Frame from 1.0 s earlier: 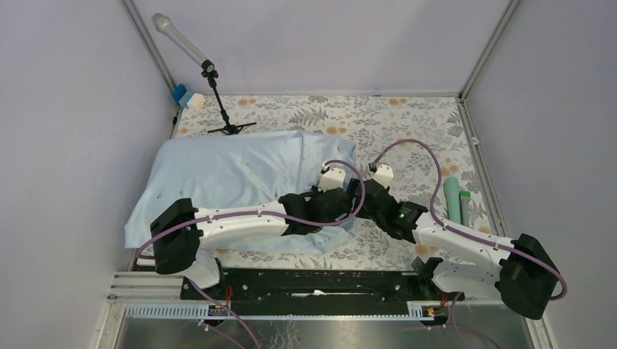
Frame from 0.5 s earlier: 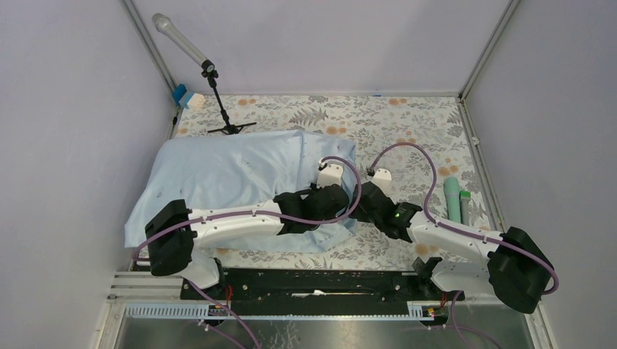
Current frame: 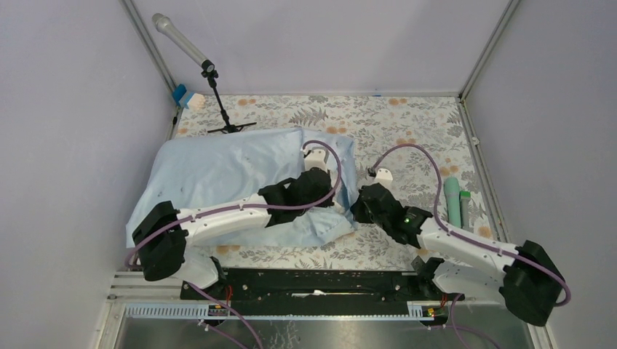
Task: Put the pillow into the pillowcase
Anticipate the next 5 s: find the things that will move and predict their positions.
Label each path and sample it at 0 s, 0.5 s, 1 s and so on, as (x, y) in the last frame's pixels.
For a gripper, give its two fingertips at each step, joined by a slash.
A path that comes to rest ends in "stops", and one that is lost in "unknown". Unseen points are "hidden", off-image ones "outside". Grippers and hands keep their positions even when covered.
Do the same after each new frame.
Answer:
pillow in light blue pillowcase: (247, 190) (253, 189) (255, 190) (254, 191) (254, 191) (254, 191) (256, 189) (270, 187) (273, 189) (275, 191) (281, 192)
robot's left gripper: (333, 191)/(333, 191) (345, 190)/(345, 190) (340, 210)/(351, 212) (335, 199)/(343, 200) (323, 189)/(346, 197) (324, 193)/(325, 193) (331, 182)/(331, 182) (359, 165)/(360, 165) (366, 168)/(366, 168) (375, 173)/(377, 173) (377, 207)/(396, 210)
robot's right gripper: (353, 208)/(353, 208) (351, 198)/(351, 198) (350, 193)/(350, 193) (356, 214)/(356, 214) (358, 211)/(366, 210) (350, 194)/(362, 195) (348, 187)/(348, 187) (335, 172)/(335, 172) (338, 178)/(346, 182) (372, 193)/(389, 200) (378, 163)/(405, 171)

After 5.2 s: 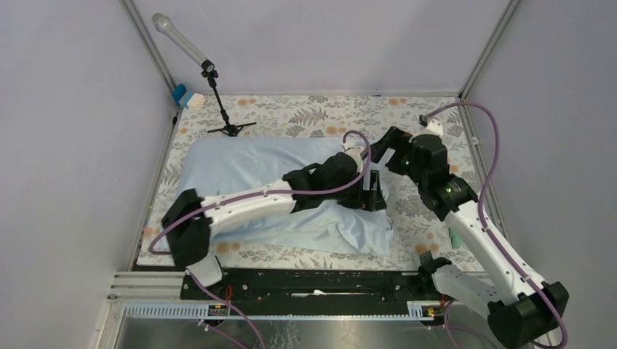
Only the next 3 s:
pillow in light blue pillowcase: (282, 193) (282, 193) (282, 193) (300, 182) (321, 169) stops
robot's left gripper: (365, 203)/(387, 206) (324, 182)/(343, 186) (310, 195)/(317, 196) (303, 205)/(306, 205) (304, 215)/(304, 215) (306, 207)/(309, 207) (290, 182)/(317, 185)
robot's right gripper: (371, 148)/(395, 157) (380, 146)/(398, 159) (378, 146)/(391, 158) (384, 130)/(384, 130) (400, 100)/(400, 100) (402, 87)/(422, 102) (414, 114)/(436, 127)

